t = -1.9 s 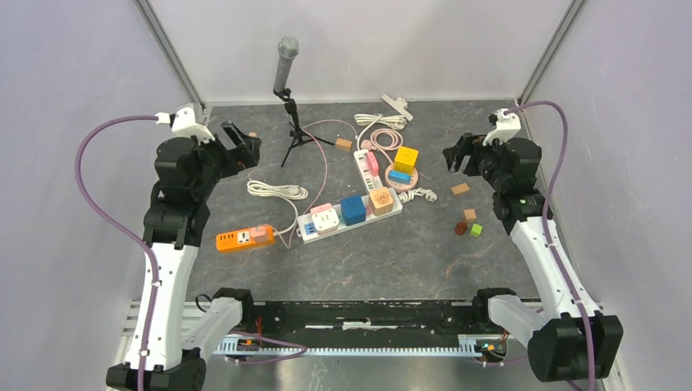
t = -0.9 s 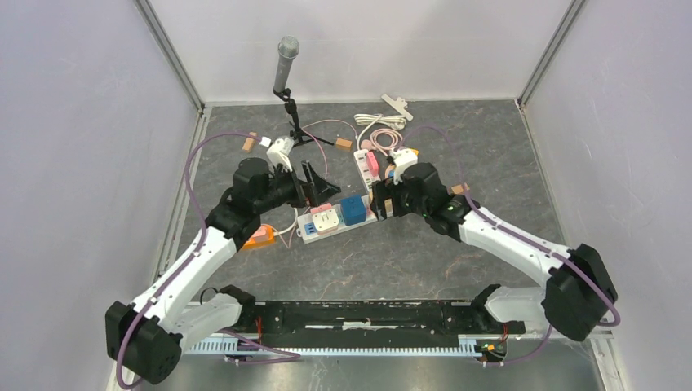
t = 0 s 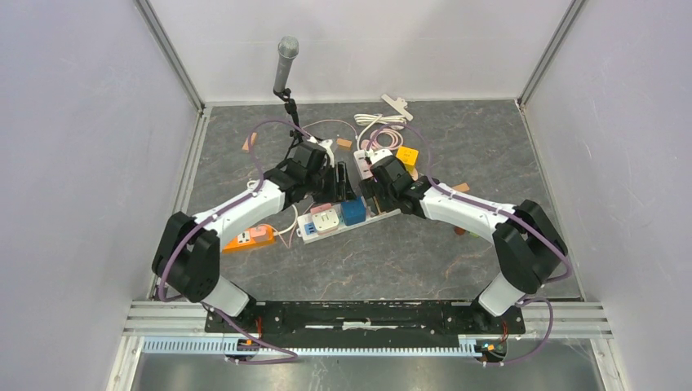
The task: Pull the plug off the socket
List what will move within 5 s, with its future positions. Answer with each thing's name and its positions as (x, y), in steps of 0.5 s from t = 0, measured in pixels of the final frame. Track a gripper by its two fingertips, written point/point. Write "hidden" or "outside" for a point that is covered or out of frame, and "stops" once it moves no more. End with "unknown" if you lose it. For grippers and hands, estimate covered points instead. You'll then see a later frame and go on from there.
tan cube plug: (381, 200) hidden hidden hidden hidden hidden hidden hidden hidden (450, 165) (454, 166)
robot's left gripper: (340, 199)/(356, 198) (341, 206)/(355, 206) (340, 205)/(352, 205) (341, 204)/(351, 205) (341, 205)/(351, 205) (341, 205)/(351, 205) (341, 205)/(351, 205) (344, 204)/(353, 204) (338, 199)/(358, 200) (323, 177)/(352, 181) (308, 181)/(338, 184)
robot's right gripper: (372, 206)/(394, 197) (372, 206)/(389, 199) (371, 207)/(388, 199) (372, 207)/(389, 200) (372, 208)/(389, 200) (372, 208)/(389, 200) (372, 206)/(389, 197) (382, 187)/(401, 180) (426, 148)/(447, 148) (448, 158)/(465, 163) (443, 158)/(461, 168)

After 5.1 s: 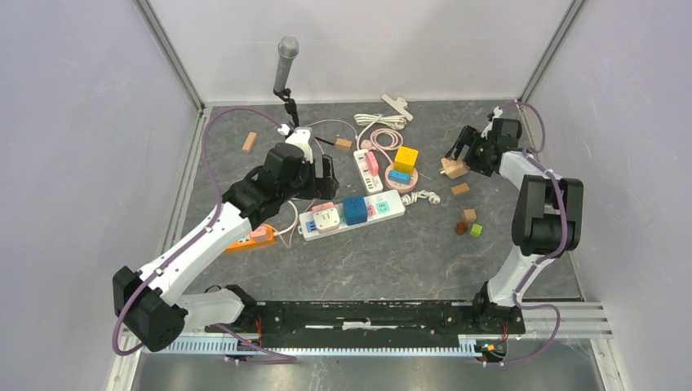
robot's left gripper: (307, 181)/(337, 183) (305, 177)/(335, 180) (305, 196)/(334, 199) (302, 203)/(331, 202) (303, 207)/(326, 204) (308, 209)/(323, 206) (305, 202)/(326, 198) (308, 215)/(327, 213) (312, 220)/(327, 219) (310, 218)/(324, 216) (310, 217)/(323, 215)
robot's right gripper: (448, 156)/(470, 167) (451, 144)/(479, 151) (373, 195)/(399, 189) (345, 212)/(371, 200) (346, 212)/(365, 205) (346, 212)/(364, 204) stops

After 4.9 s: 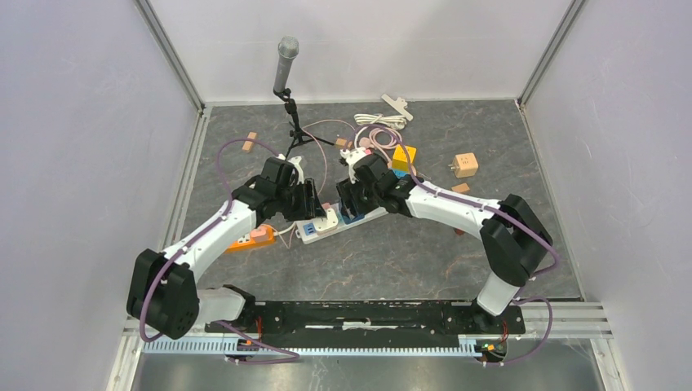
blue cube plug: (351, 208) (351, 208) (351, 208) (351, 208) (351, 207) (351, 207) (351, 207) (351, 207) (358, 173) hidden (488, 197)
robot's left gripper: (310, 217)/(323, 215) (310, 217)/(323, 215) (311, 217)/(323, 215) (311, 216)/(323, 215) (312, 215)/(324, 213) (312, 215)/(324, 213) (312, 215)/(324, 213) (312, 215)/(324, 213) (311, 214)/(324, 212) (301, 188)/(328, 183) (286, 187)/(314, 180)
robot's right gripper: (344, 211)/(361, 201) (344, 209)/(361, 200) (345, 208)/(361, 199) (344, 209)/(360, 199) (362, 173)/(362, 173) (344, 185)/(365, 174) (341, 214)/(362, 202) (346, 213)/(362, 204) (352, 176)/(371, 169) (437, 156)/(459, 156) (479, 188)/(497, 197)

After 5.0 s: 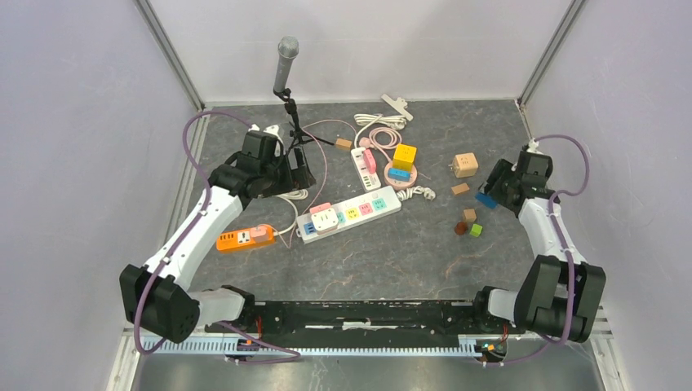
blue cube plug: (488, 197) (481, 198) (479, 192) hidden (484, 183) stops
robot's left gripper: (286, 187)/(314, 181) (285, 194)/(312, 186) (283, 198)/(311, 190) (282, 202)/(305, 194) (283, 208)/(303, 201) (282, 210)/(302, 202) (285, 211)/(302, 204) (289, 213)/(305, 207) (289, 215)/(305, 208) stops
robot's right gripper: (480, 188)/(498, 198) (469, 191)/(490, 205) (478, 189)/(503, 204) (401, 182)/(424, 177) (341, 230)/(351, 203) (330, 239)/(328, 210) (322, 228)/(320, 219) (318, 218)/(316, 213) (317, 215)/(316, 211) (315, 211)/(314, 207) (315, 205)/(314, 202)

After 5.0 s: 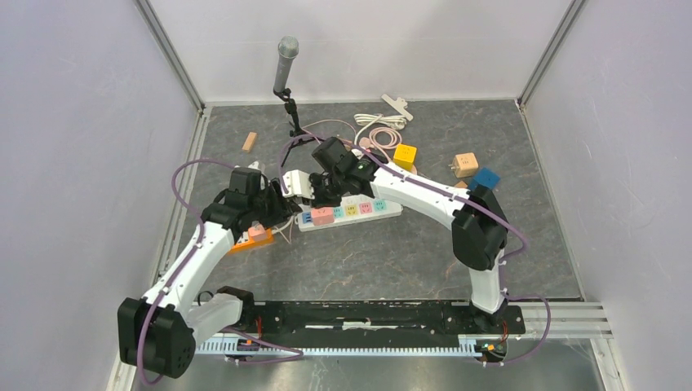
white square plug: hidden hidden hidden hidden hidden hidden hidden hidden (343, 165) (394, 178) (425, 235)
robot's left gripper: (287, 217)/(300, 209) (300, 213)/(311, 206) (310, 217)/(317, 213) (312, 215)/(317, 212) (315, 214)/(320, 210) (312, 214)/(321, 208) (311, 215)/(322, 208) (312, 213)/(321, 206) (304, 213)/(322, 201) (283, 182)/(308, 171) (273, 182)/(299, 171)
robot's right gripper: (315, 205)/(314, 202) (314, 201)/(314, 197) (312, 200)/(313, 196) (316, 197)/(316, 194) (318, 198)/(319, 194) (319, 198)/(320, 191) (322, 197)/(323, 193) (317, 184)/(318, 181) (342, 159)/(344, 156) (405, 182)/(409, 180) (420, 232)/(423, 232)

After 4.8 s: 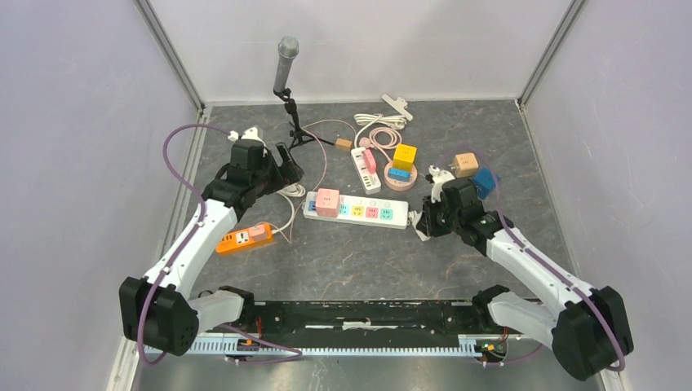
white square plug: (421, 227) (434, 251) stops
pink cube plug: (328, 202) (328, 202) (328, 202) (328, 202) (328, 202) (328, 203) (330, 211) stops
robot's left gripper: (275, 182)/(301, 171) (272, 184)/(298, 172) (275, 188)/(301, 176) (287, 199)/(309, 189) (289, 204)/(310, 195) (291, 208)/(309, 200) (297, 213)/(312, 206) (305, 221)/(315, 215) stops
robot's right gripper: (418, 225)/(421, 225) (428, 248)/(440, 247) (421, 225)/(440, 223) (359, 216)/(376, 200) (329, 207)/(342, 181) (326, 212)/(331, 186) (327, 216)/(328, 198) (326, 219)/(328, 202) (328, 230)/(331, 208) stops

